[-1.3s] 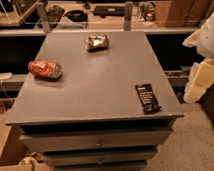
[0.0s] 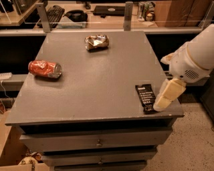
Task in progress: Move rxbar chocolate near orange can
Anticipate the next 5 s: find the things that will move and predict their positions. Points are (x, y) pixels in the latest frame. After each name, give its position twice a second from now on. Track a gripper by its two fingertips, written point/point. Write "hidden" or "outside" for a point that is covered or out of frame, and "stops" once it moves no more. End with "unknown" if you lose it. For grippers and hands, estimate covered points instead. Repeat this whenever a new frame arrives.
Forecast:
black rxbar chocolate bar: (148, 98) (148, 98) (148, 98) (147, 99) (138, 90) (138, 83) (137, 76) (135, 73) (129, 66) (121, 57) (116, 51)
robot gripper: (157, 108)/(162, 60) (152, 110)/(158, 67) (148, 111)/(155, 73) (144, 112)/(150, 81) (142, 99)/(145, 88) (143, 90)/(145, 81) (143, 83)/(145, 73) (141, 79)/(143, 70) (134, 72)/(136, 63) (126, 62)/(128, 54) (120, 56)/(121, 49)

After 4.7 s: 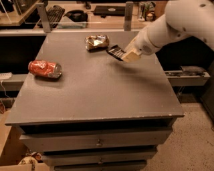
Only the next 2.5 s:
black rxbar chocolate bar: (118, 54) (116, 51) (116, 49) (116, 50) stops
robot gripper: (123, 59)/(125, 51) (120, 55)/(121, 49) (119, 53)/(120, 47) (118, 54)/(121, 46) (117, 58)/(125, 41) (116, 62)/(129, 37)

